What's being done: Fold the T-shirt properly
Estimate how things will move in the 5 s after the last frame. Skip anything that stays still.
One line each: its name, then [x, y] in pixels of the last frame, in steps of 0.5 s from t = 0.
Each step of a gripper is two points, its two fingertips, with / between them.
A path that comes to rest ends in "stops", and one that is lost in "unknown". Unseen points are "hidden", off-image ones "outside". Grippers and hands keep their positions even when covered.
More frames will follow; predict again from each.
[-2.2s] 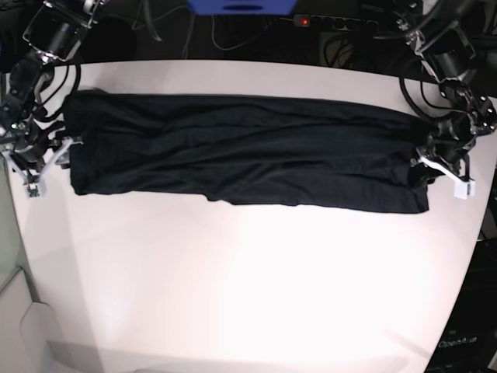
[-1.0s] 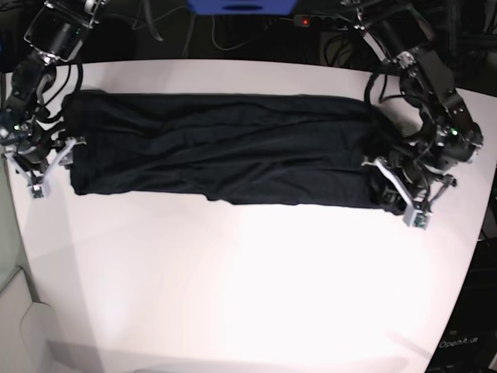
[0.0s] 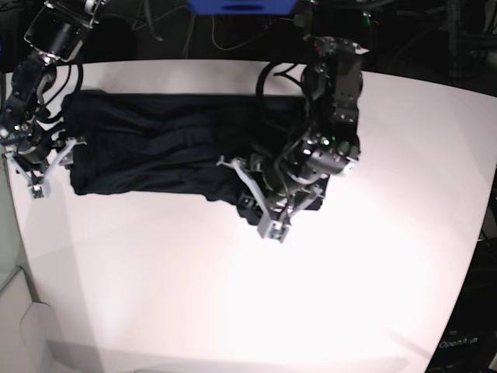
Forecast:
black T-shirt: [202, 148] [199, 148] [198, 148] [198, 148] [198, 148] [191, 147] [185, 145] [184, 145] [185, 150] [188, 153] [190, 155]
robot's left gripper: [245, 198]/[242, 197] [220, 188]/[217, 187] [225, 184]/[211, 178] [251, 197]/[251, 197] [279, 171]/[279, 171] [273, 159]/[273, 159] [212, 158]/[211, 158] [259, 158]/[259, 158] [264, 167]/[264, 166] [276, 168]/[275, 168] [277, 168]/[276, 167]
robot's right gripper: [74, 166]/[52, 170] [74, 166]/[52, 170] [74, 165]/[52, 169] [74, 165]/[52, 169] [77, 165]/[54, 168] [77, 160]/[55, 163] [77, 159]/[55, 163] [59, 164]/[37, 167] [61, 167]/[33, 168] [82, 161]/[55, 160] [91, 169]/[65, 167]

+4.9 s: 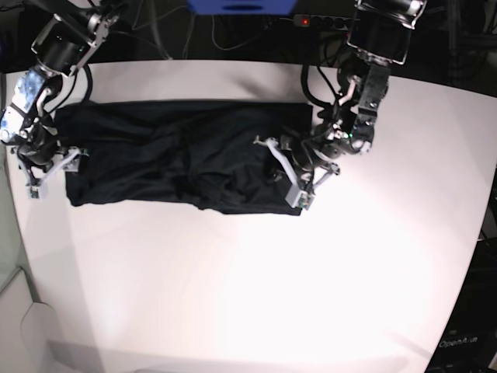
black T-shirt: [189, 155] [191, 155] [196, 155] [202, 155] [223, 156] [243, 157] [248, 156] [257, 156] [265, 156] stops
robot's left gripper: [277, 168]/[276, 167] [277, 168]/[277, 168] [277, 168]/[277, 168] [277, 168]/[277, 168] [277, 169]/[277, 169] [286, 171]/[286, 171] [337, 189]/[336, 189] [328, 178]/[328, 178] [324, 179]/[324, 179] [328, 169]/[328, 169] [351, 158]/[351, 158]
robot's right gripper: [88, 167]/[61, 166] [104, 171]/[83, 169] [94, 170]/[92, 170] [119, 189]/[116, 189] [202, 188]/[200, 190] [235, 193]/[232, 195] [235, 197]/[232, 199] [266, 196]/[263, 199] [299, 202]/[296, 205] [316, 197]/[314, 200] [336, 180]/[321, 196]

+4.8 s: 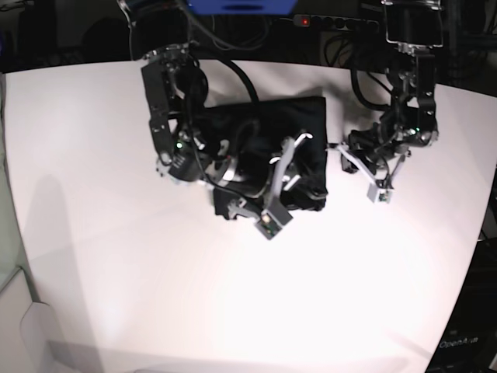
robot's left gripper: [348, 162]/[347, 162] [357, 154]/[357, 154] [357, 155]/[357, 154] [359, 159]/[359, 159] [361, 165]/[361, 165] [411, 158]/[411, 158] [430, 142]/[430, 142] [431, 145]/[431, 145] [430, 145]/[430, 145] [431, 161]/[431, 161] [425, 162]/[425, 162]
robot's right gripper: [324, 191]/[313, 201] [290, 207]/[275, 220] [221, 197]/[219, 198] [235, 170]/[233, 172] [302, 122]/[300, 124] [264, 143]/[262, 146] [254, 153]/[252, 155] [326, 85]/[324, 87] [303, 109]/[301, 112] [272, 134]/[266, 140] [257, 173]/[250, 180]

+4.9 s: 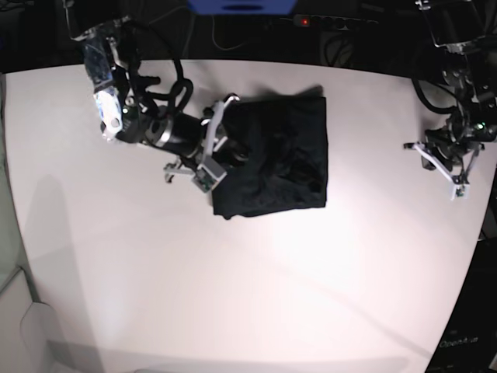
black T-shirt: [268, 156] [268, 156] [268, 156] [268, 156] [269, 156] [269, 155] [269, 155] [268, 159] [266, 171] stops
robot's left gripper: [425, 163]/[425, 163] [425, 153]/[425, 153] [425, 152]/[424, 152] [424, 152]/[424, 152] [424, 153]/[424, 153] [424, 152]/[423, 152] [423, 148]/[423, 148] [423, 149]/[423, 149] [422, 147]/[422, 147] [402, 149]/[401, 149] [321, 147]/[321, 147]
robot's right gripper: [251, 157]/[245, 164] [254, 182]/[248, 188] [310, 139]/[304, 146] [321, 101]/[317, 108] [329, 86]/[325, 94] [316, 143]/[312, 151] [306, 175]/[301, 182] [305, 183]/[300, 189] [299, 223]/[294, 228] [225, 248]/[220, 252] [213, 224]/[207, 228]

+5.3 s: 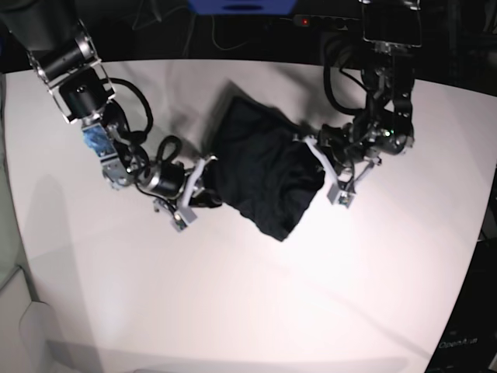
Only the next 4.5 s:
robot's left gripper: [310, 164]/[310, 164] [344, 234]/[344, 234] [344, 177]/[344, 177] [327, 188]/[327, 188] [318, 227]/[317, 227] [411, 177]/[411, 177] [428, 91]/[428, 91] [342, 5]/[342, 5] [348, 30]/[348, 30] [342, 41]/[342, 41]
robot's right gripper: [226, 192]/[220, 197] [200, 144]/[194, 148] [169, 163]/[163, 168] [204, 143]/[198, 148] [221, 112]/[215, 117] [143, 113]/[139, 115] [93, 48]/[92, 48] [136, 0]/[135, 0] [125, 24]/[124, 24] [127, 23]/[126, 23]

